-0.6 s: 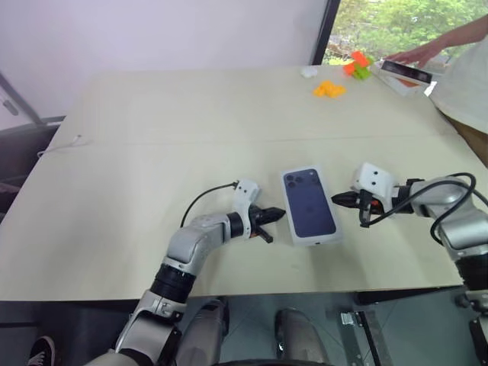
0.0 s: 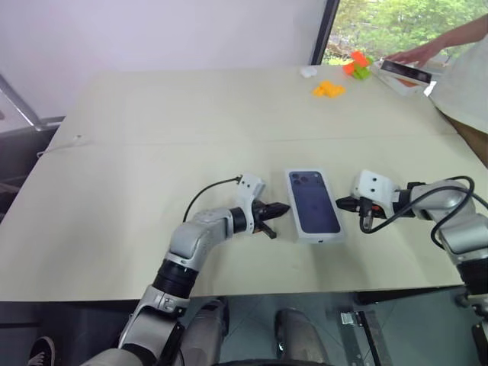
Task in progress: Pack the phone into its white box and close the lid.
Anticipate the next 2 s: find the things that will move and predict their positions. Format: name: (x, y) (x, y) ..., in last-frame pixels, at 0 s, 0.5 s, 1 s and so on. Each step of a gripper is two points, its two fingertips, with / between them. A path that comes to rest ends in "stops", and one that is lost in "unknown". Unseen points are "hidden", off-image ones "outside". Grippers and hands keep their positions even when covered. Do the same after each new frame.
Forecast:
left gripper: (290, 207)/(290, 208) (282, 203)/(282, 205) (263, 192)/(263, 194) (219, 187)/(228, 197) (168, 182)/(188, 203)
right gripper: (335, 201)/(335, 203) (326, 207)/(326, 209) (302, 211)/(302, 213) (311, 188)/(309, 204) (321, 162)/(316, 195)

